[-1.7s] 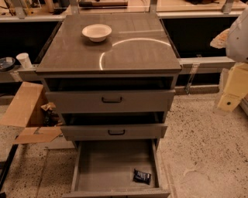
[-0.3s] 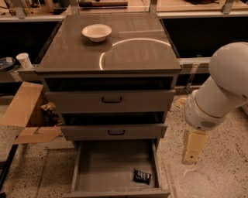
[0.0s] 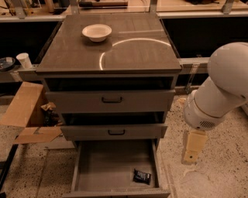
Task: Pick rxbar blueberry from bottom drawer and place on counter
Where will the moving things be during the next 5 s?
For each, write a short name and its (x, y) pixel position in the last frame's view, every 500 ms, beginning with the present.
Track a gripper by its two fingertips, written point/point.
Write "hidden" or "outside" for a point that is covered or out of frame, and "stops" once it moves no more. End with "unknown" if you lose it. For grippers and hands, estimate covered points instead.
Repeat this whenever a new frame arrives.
robot gripper: (188, 163)/(177, 101) (181, 177)/(173, 121) (176, 186)/(169, 135) (169, 189)/(163, 145) (165, 190)/(161, 149) (163, 189)/(159, 150) (159, 187)/(156, 151) (155, 186)/(152, 152) (152, 186)/(150, 155) (149, 185)/(148, 155) (146, 184)/(146, 154)

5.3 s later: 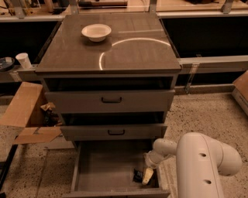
dark blue rxbar snack bar: (142, 177) (142, 177) (142, 177) (142, 176) (142, 175) (142, 174) (143, 176) (146, 173) (149, 171) (149, 168) (145, 162)
robot gripper: (144, 184)/(144, 154) (142, 185)/(142, 156) (139, 187)/(139, 159) (139, 186)/(138, 161) (138, 181)/(139, 163) (138, 178)/(139, 165) (139, 180)/(139, 167) (142, 179)/(142, 166) (144, 178)/(144, 164) (144, 176)/(143, 161) (141, 170)/(138, 155)

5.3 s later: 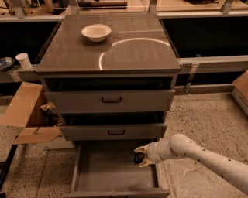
dark blue rxbar snack bar: (143, 159) (143, 154) (143, 142) (145, 131) (147, 120) (149, 104) (149, 91) (147, 78) (141, 55) (138, 44) (135, 38)
robot gripper: (139, 166)/(135, 151) (139, 162)/(134, 147) (139, 150)/(133, 134) (141, 139)/(135, 122) (143, 128)/(137, 111) (145, 113)/(138, 95) (145, 100)/(138, 82) (142, 88)/(136, 69) (136, 66)/(130, 45) (133, 53)/(127, 33) (130, 47)/(125, 26)

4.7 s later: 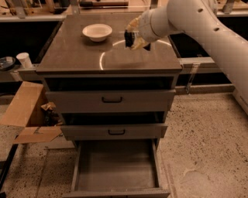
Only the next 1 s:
dark blue rxbar snack bar: (137, 41) (133, 37) (130, 34)
robot gripper: (131, 49)/(126, 29) (129, 45)/(125, 24) (126, 42)/(123, 19)

